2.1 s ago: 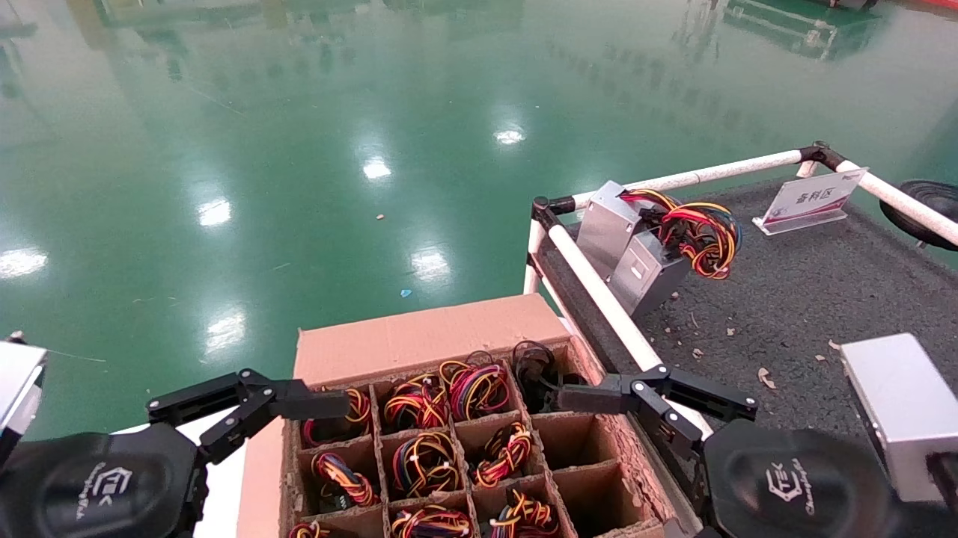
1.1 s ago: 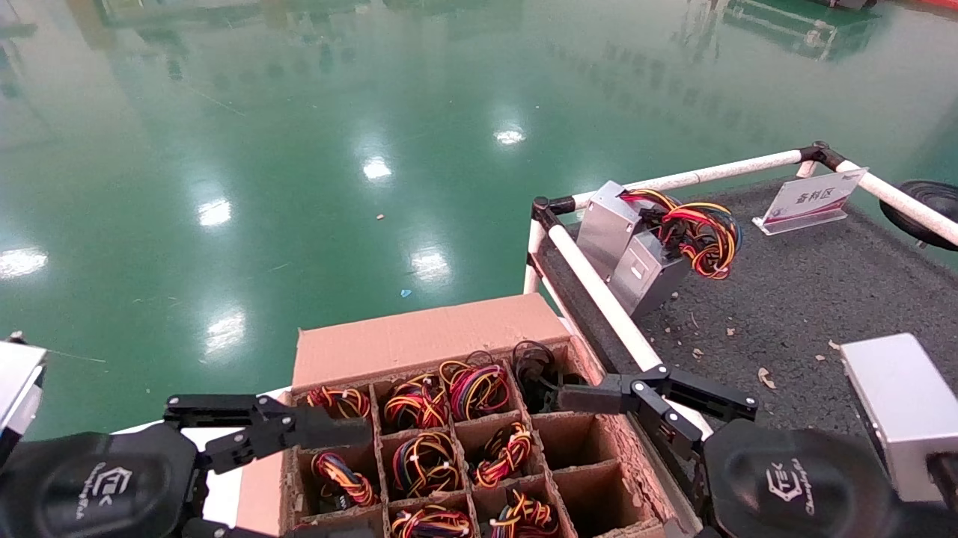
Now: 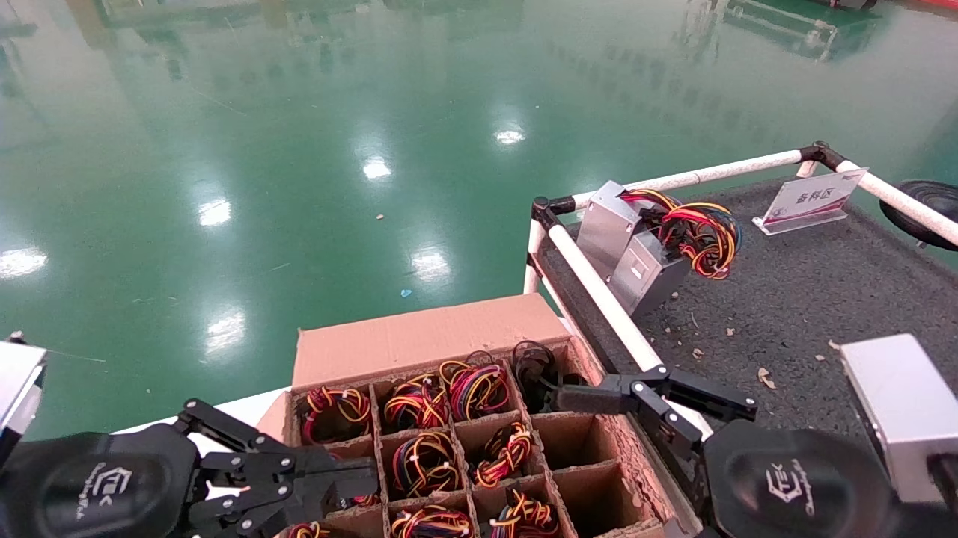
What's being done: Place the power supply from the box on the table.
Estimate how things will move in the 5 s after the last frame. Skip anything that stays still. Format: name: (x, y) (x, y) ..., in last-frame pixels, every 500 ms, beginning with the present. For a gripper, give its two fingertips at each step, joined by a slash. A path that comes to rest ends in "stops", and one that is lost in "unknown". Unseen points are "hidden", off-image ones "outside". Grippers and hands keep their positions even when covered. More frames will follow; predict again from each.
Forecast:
silver power supply with coloured cables: (498, 457) (498, 457) (498, 457) (498, 457) (498, 457) (498, 457) (498, 456) (496, 455) (492, 444) (559, 360) (644, 263)
left gripper: (377, 471)/(377, 484) (374, 445)/(377, 516) (362, 420)/(361, 537) (352, 407)/(349, 537) stops
right gripper: (558, 398)/(566, 537) (558, 405)/(533, 520) (540, 379)/(527, 478) (539, 363)/(535, 456) (531, 386)/(536, 483) (521, 392)/(527, 487) (509, 398)/(515, 466) (510, 410)/(512, 452) (507, 389)/(505, 414) (592, 247)/(587, 265) (701, 93)/(693, 99)

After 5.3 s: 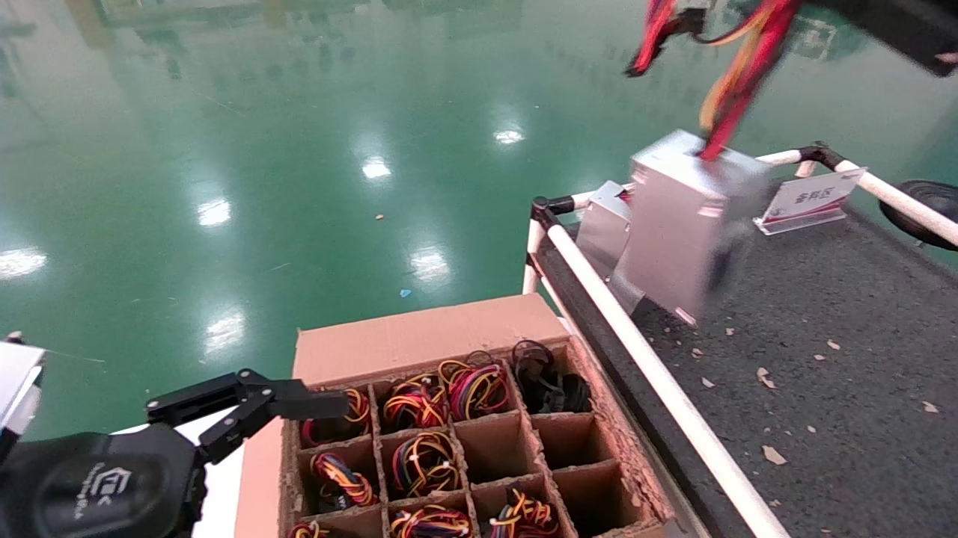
silver power supply with coloured cables: (695, 205) (745, 233) (795, 260) (747, 285) (717, 312) (708, 245) (724, 195) (755, 204) (746, 205) (714, 212) (687, 217)
silver power supply with fan grille: (666, 262) (667, 265) (669, 268) (677, 295) (696, 336) (700, 345) stops
right gripper: (766, 0)/(757, 0) (813, 46)/(803, 51) (860, 92)/(849, 102) (799, 151)/(788, 160) (747, 181)/(736, 188) (753, 129)/(742, 136) (784, 73)/(773, 81) (812, 58)/(800, 65) (798, 77)/(786, 83) (758, 103)/(746, 108) (714, 113)/(701, 116)

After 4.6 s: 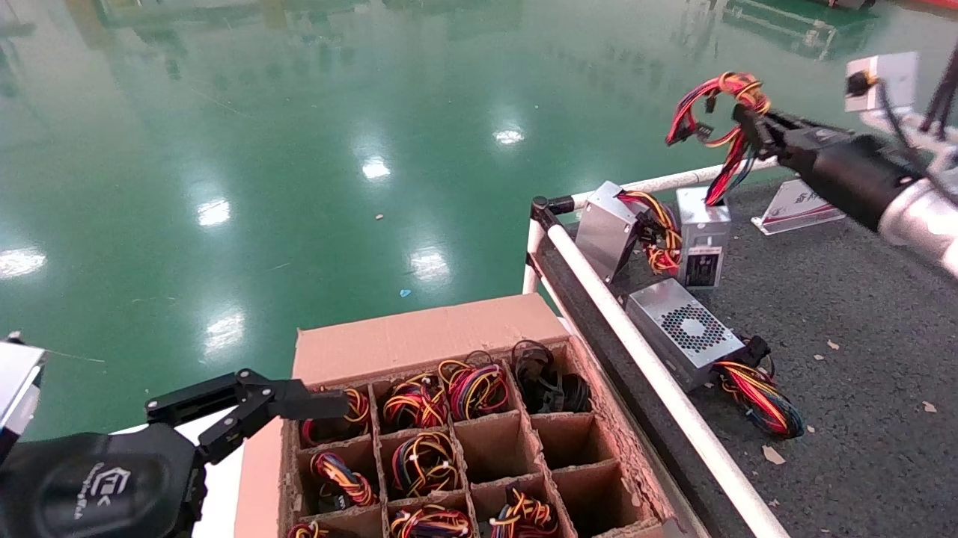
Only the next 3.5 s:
silver power supply with coloured cables: (707, 214) (683, 218) (683, 215) (683, 212) (682, 212) (680, 212) (675, 217) (674, 220)
right gripper: (748, 109)/(737, 114) (705, 114)/(692, 117) (723, 133)/(710, 136) (738, 148)/(723, 152) (743, 137)/(718, 141) (771, 103)/(713, 102) (777, 107)/(710, 106) (779, 110)/(708, 109)

